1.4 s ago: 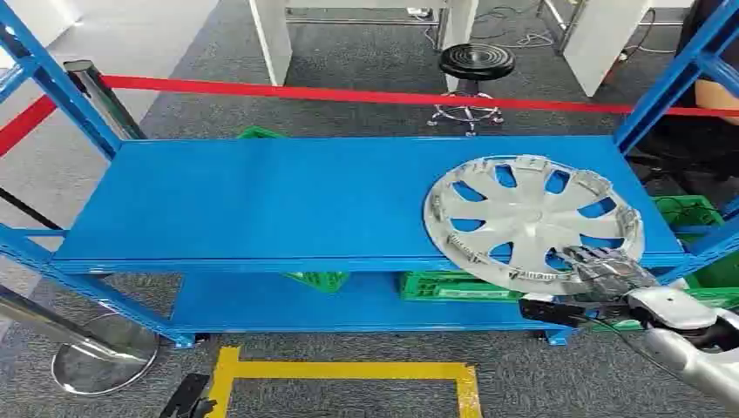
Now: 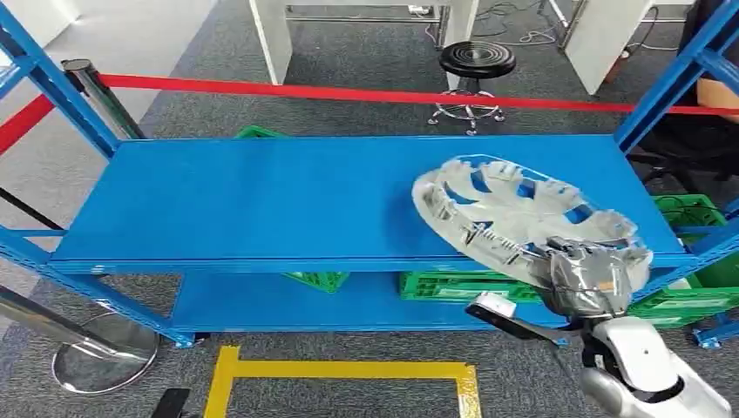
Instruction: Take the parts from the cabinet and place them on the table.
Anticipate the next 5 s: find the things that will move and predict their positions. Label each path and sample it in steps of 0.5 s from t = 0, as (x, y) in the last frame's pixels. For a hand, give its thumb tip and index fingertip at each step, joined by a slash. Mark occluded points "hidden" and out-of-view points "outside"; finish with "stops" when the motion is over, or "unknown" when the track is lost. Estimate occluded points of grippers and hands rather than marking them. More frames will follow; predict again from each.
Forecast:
gray plastic hubcap: (530, 229) (455, 246) (380, 264) (330, 282) (334, 276) (317, 281) (312, 274) (304, 278) (303, 269) (295, 277) (291, 277)
right robot hand: (553, 264)/(539, 245) (519, 296)/(526, 272) (486, 327)/(513, 300) (461, 350)/(495, 319) (460, 344)/(498, 308) (451, 348)/(489, 305) (440, 339)/(480, 297) (431, 339)/(469, 297) (426, 334)/(463, 292) (419, 340)/(458, 297) (415, 338)/(454, 294)

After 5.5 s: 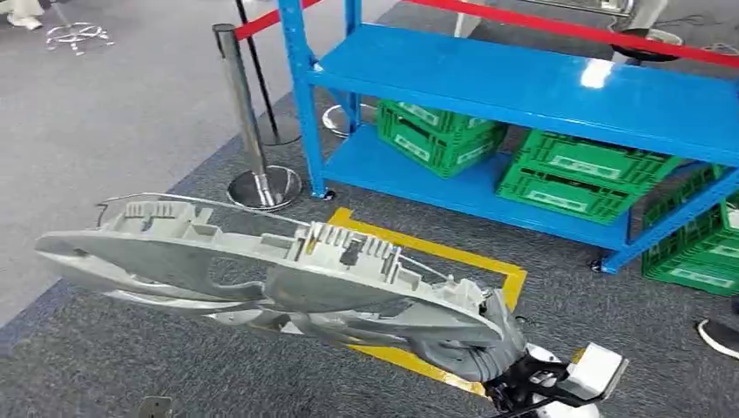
gray plastic hubcap: (269, 277) (238, 277) (231, 277) (261, 276) (278, 278) (277, 281) (281, 280) (281, 281) (287, 275) stops
right robot hand: (403, 337)/(443, 293) (379, 333)/(419, 286) (373, 333)/(413, 285) (392, 337)/(434, 292) (403, 340)/(446, 297) (403, 342)/(446, 298) (405, 342)/(447, 297) (406, 341)/(448, 296) (407, 338)/(451, 293) stops

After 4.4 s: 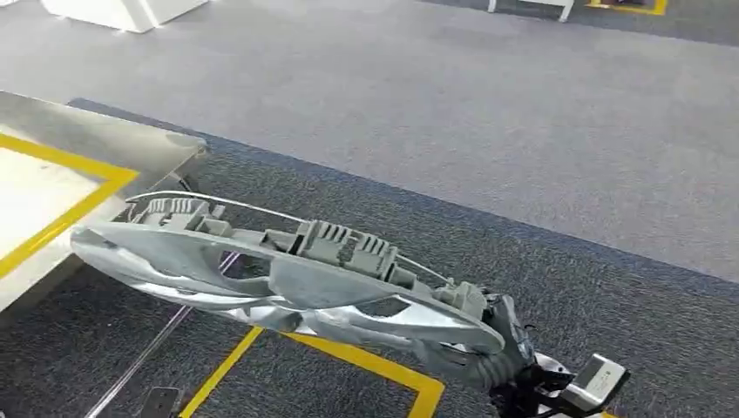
gray plastic hubcap: (289, 277) (289, 273) (290, 270) (291, 268) (296, 268) (304, 257) (301, 245) (295, 231) (296, 226) (335, 207) (402, 189)
right robot hand: (410, 342)/(454, 297) (410, 338)/(453, 293) (411, 334)/(453, 289) (412, 331)/(454, 287) (416, 330)/(459, 286) (419, 324)/(459, 280) (415, 313)/(456, 270) (411, 302)/(451, 259) (417, 299)/(457, 254) (441, 284)/(477, 241) (478, 267)/(516, 227)

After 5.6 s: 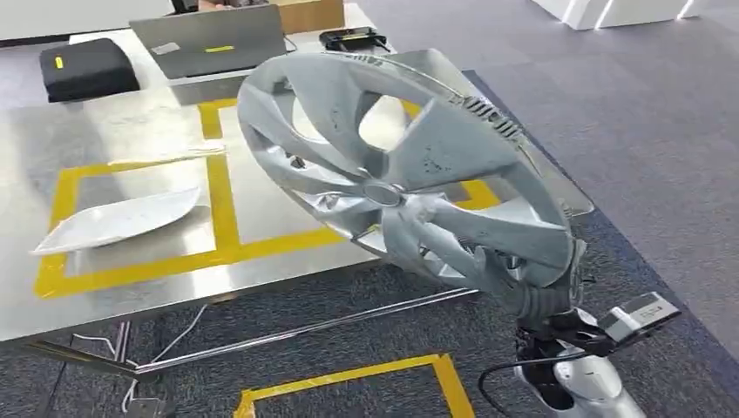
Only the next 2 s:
gray plastic hubcap: (406, 177) (350, 185) (320, 194) (327, 187) (333, 181)
right robot hand: (478, 252)/(521, 216) (423, 245)/(456, 206) (376, 217)/(389, 185) (368, 211)/(367, 185) (361, 207)/(350, 186)

